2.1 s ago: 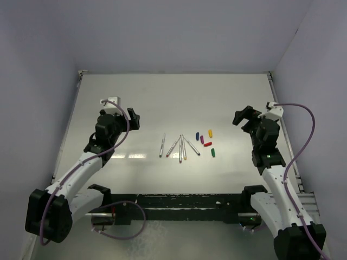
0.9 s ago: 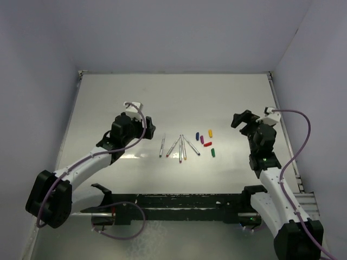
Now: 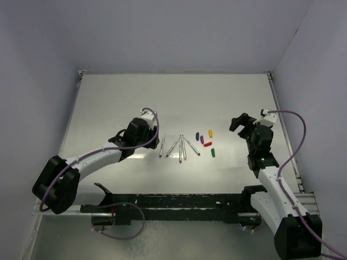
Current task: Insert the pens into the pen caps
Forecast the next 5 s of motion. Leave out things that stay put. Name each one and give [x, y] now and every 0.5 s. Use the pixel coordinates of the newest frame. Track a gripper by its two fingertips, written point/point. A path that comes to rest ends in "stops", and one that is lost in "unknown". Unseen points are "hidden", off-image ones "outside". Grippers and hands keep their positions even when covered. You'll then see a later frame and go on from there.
white pen with green end: [162, 145] [162, 145] [162, 145] [162, 145] [162, 145] [162, 145] [161, 144] [162, 144] [163, 145] [167, 147] [169, 148]
robot's left gripper: [151, 138]/[159, 141] [155, 138]/[165, 141] [157, 141]/[166, 144] [156, 143]/[165, 147] [154, 144]/[163, 147] [156, 145]/[162, 148] [161, 144]/[161, 145] [161, 145]/[161, 145] [161, 146]/[161, 146] [170, 147]/[170, 147] [173, 147]/[173, 147]
robot's right gripper: [234, 118]/[250, 125] [233, 119]/[249, 125] [233, 119]/[249, 125] [233, 119]/[248, 125] [234, 119]/[248, 125] [236, 121]/[247, 126] [238, 125]/[239, 126] [224, 125]/[237, 128] [213, 135]/[221, 135] [214, 144]/[221, 145] [212, 147]/[219, 147]

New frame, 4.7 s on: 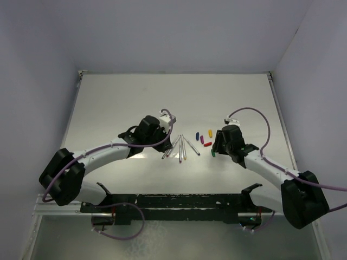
white pen with green end: [169, 147] [169, 148] [170, 148] [170, 147] [169, 146] [169, 146] [170, 145] [173, 142] [182, 135] [183, 133] [184, 132]
green pen cap: [213, 153] [213, 153] [213, 153] [213, 153] [212, 153] [212, 153] hidden [209, 128] [197, 113] [194, 111] [192, 111]
robot's left gripper: [172, 147]/[172, 147] [173, 147]/[173, 147] [173, 147]/[173, 147] [173, 146]/[173, 146] [172, 145]/[172, 145] [172, 146]/[172, 146] [171, 145]/[171, 145] [174, 142]/[174, 142] [183, 135]/[183, 135] [185, 132]/[185, 132] [185, 132]/[185, 132]
robot's right gripper: [213, 146]/[220, 147] [211, 148]/[218, 149] [210, 150]/[216, 151] [209, 149]/[214, 149] [208, 150]/[213, 151] [211, 153]/[214, 153] [212, 154]/[212, 154] [209, 129]/[209, 129] [196, 111]/[196, 111] [193, 111]/[193, 111] [192, 110]/[192, 110]

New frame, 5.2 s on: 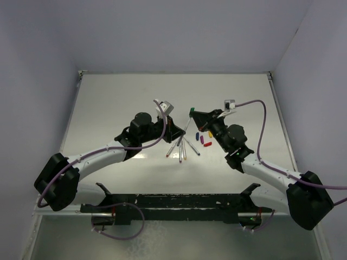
white pen with green end: [184, 131] [184, 131] [184, 132] [184, 131] [184, 128] [182, 127] [177, 126] [170, 121] [157, 122] [153, 121] [152, 120]
green pen cap: [191, 112] [191, 112] [191, 114] [190, 115] [187, 116] [185, 114] [180, 113] [172, 108] [158, 109] [154, 110] [154, 110]
robot's left gripper: [185, 132]/[185, 132] [185, 131]/[185, 131] [185, 132]/[185, 132] [185, 131]/[185, 131] [185, 128]/[185, 128] [183, 125]/[183, 125] [178, 123]/[178, 123] [172, 120]/[172, 120] [158, 123]/[158, 123] [152, 118]/[152, 118] [153, 118]/[153, 118]
robot's right gripper: [192, 111]/[192, 111] [192, 112]/[192, 112] [191, 114]/[191, 114] [191, 115]/[191, 115] [187, 116]/[187, 116] [184, 115]/[184, 115] [179, 114]/[179, 114] [175, 112]/[177, 112] [182, 105]/[200, 101] [190, 108]/[207, 105] [191, 111]/[208, 110]

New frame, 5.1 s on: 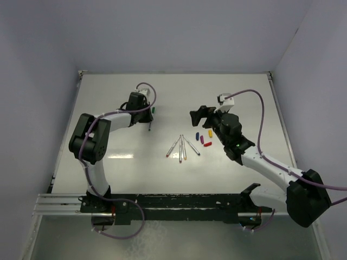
white pen with red end: [173, 147] [173, 147] [173, 147] [173, 147] [173, 147] [172, 146] [170, 146] [166, 147] stops
robot's left gripper: [152, 119]/[152, 119] [150, 118]/[154, 118] [152, 117]/[157, 117] [165, 137]/[170, 138] [168, 144]/[174, 147] [169, 147]/[173, 149] [170, 149]/[170, 149] [164, 150]/[164, 150] stops
robot's right gripper: [191, 111]/[208, 110] [192, 113]/[209, 111] [199, 115]/[215, 117] [209, 121]/[221, 124] [210, 122]/[223, 126] [211, 122]/[224, 127] [212, 127]/[222, 131] [211, 137]/[220, 141] [211, 136]/[219, 141] [210, 136]/[218, 141] [207, 140]/[216, 144]

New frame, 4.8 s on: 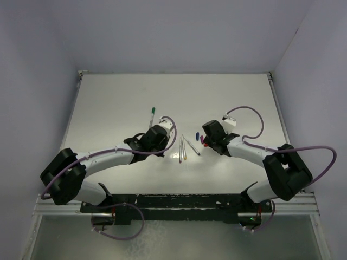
white pen with red end: [165, 145] [165, 145] [165, 145] [166, 144] [166, 144] [166, 144] [166, 144] [166, 144] [168, 142] [173, 137] [180, 134]
red pen cap: [208, 144] hidden hidden hidden hidden hidden hidden hidden hidden [206, 123] [198, 119]
robot's left gripper: [164, 148]/[164, 148] [164, 148]/[164, 148] [164, 148]/[164, 148] [165, 147]/[165, 147] [165, 147]/[165, 147] [165, 148]/[165, 148] [165, 148]/[165, 148] [165, 147]/[165, 147] [166, 145]/[166, 145] [172, 142]/[172, 142] [179, 138]/[179, 138]
robot's right gripper: [208, 139]/[217, 143] [204, 141]/[212, 145] [205, 143]/[212, 146] [207, 143]/[211, 145] [206, 142]/[214, 146] [208, 143]/[213, 145] [207, 141]/[212, 143] [207, 143]/[207, 143] [209, 131]/[209, 131] [206, 121]/[206, 121] [197, 117]/[197, 117]

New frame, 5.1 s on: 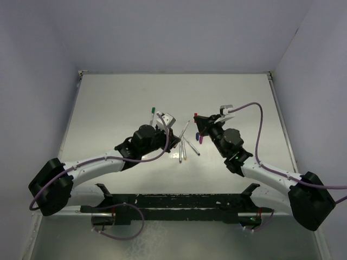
white pen with red end: [182, 134] [184, 136] [184, 138] [182, 136] [182, 134] [181, 133] [181, 132] [179, 130] [178, 124] [175, 120] [171, 119]
red pen cap: [196, 118] [192, 115] [192, 113] [193, 111] [189, 112] [188, 112] [186, 113] [183, 115] [180, 111] [177, 107] [173, 106]
robot's left gripper: [180, 139]/[180, 139] [185, 139]/[185, 139] [183, 143]/[183, 143] [180, 141]/[180, 141] [181, 138]/[181, 138] [180, 138]/[180, 138] [179, 137]/[179, 137] [178, 136]/[178, 136] [178, 128]/[178, 128] [174, 123]/[174, 123] [170, 123]/[170, 123]
robot's right gripper: [196, 116]/[196, 116] [190, 113]/[190, 113] [193, 111]/[193, 111] [194, 109]/[194, 109] [189, 110]/[189, 110] [189, 110]/[189, 110] [186, 111]/[186, 111] [183, 114]/[183, 114] [181, 111]/[181, 111] [176, 107]/[176, 107] [172, 107]/[172, 107]

